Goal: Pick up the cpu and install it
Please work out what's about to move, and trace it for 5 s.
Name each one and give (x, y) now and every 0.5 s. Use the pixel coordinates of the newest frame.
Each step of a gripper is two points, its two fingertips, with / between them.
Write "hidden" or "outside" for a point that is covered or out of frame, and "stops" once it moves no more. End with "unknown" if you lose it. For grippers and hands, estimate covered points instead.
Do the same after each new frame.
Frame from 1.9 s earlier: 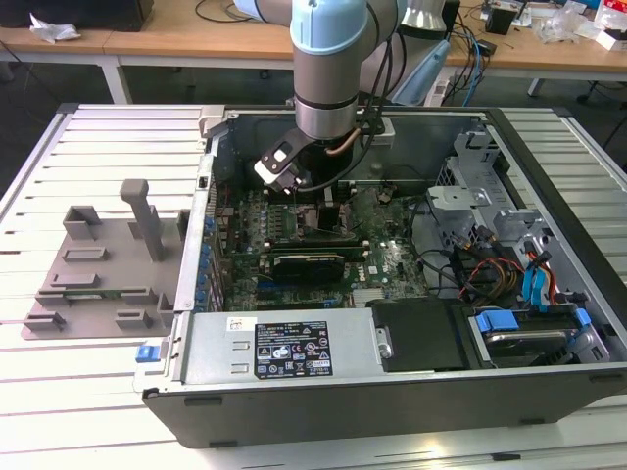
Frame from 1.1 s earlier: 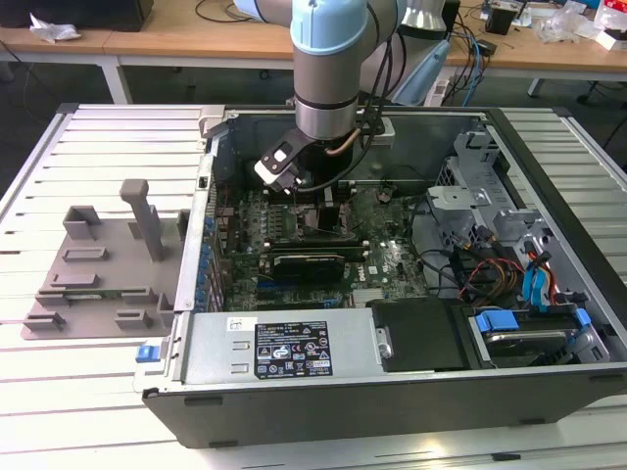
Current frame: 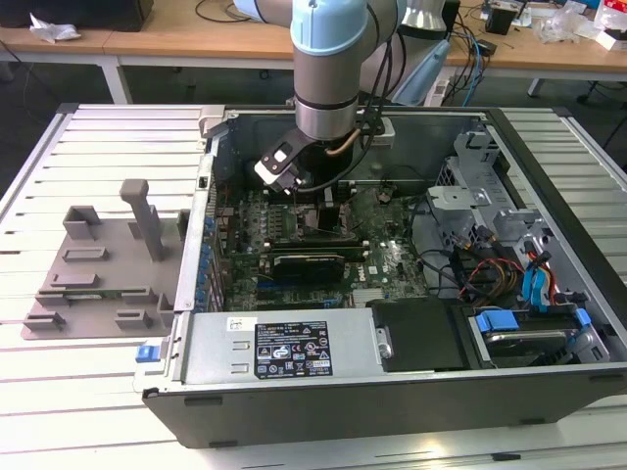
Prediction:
gripper: (325, 233)/(322, 213) (325, 233)/(322, 210) (326, 229)/(322, 206) (325, 223)/(323, 214) stops

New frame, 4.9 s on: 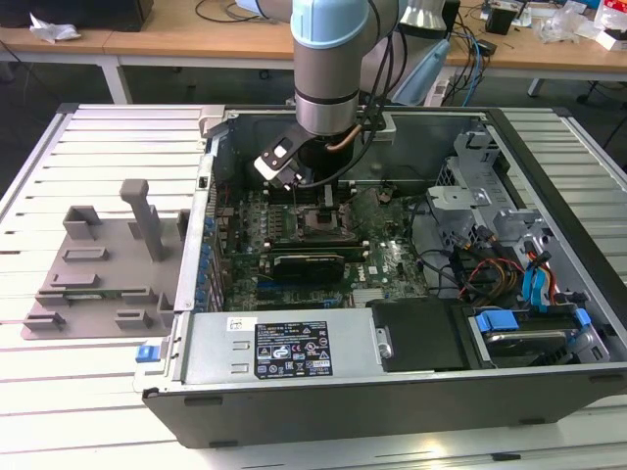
gripper: (324, 221)/(324, 221) (324, 221)/(324, 221) (324, 220)/(324, 219) (324, 216)/(324, 216) (325, 208)/(325, 208) (320, 208)/(320, 208) (321, 205)/(321, 204) stops

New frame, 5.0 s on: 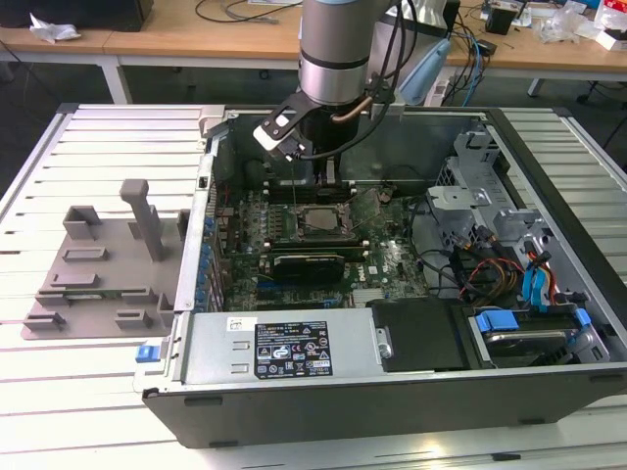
gripper: (322, 203)/(322, 202) (322, 202)/(322, 202) (322, 202)/(322, 201) (322, 201)/(322, 200) (323, 197)/(323, 197) (323, 195)/(323, 195) (323, 191)/(323, 191) (324, 190)/(324, 189) (334, 189)/(334, 189) (341, 189)/(341, 189) (347, 189)/(347, 189)

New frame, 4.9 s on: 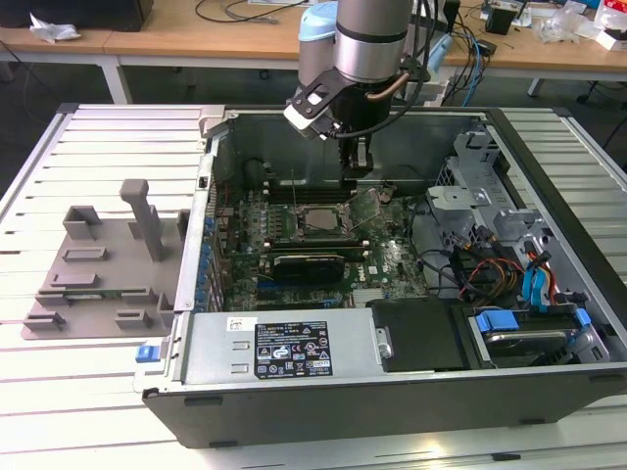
gripper: (346, 189)/(346, 189) (352, 189)/(352, 189) (359, 189)/(359, 189) (368, 189)/(368, 188) (373, 189)/(373, 188) (381, 188)/(381, 188) (393, 188)/(393, 188) (394, 188)/(394, 188) (394, 189)/(394, 189) stops

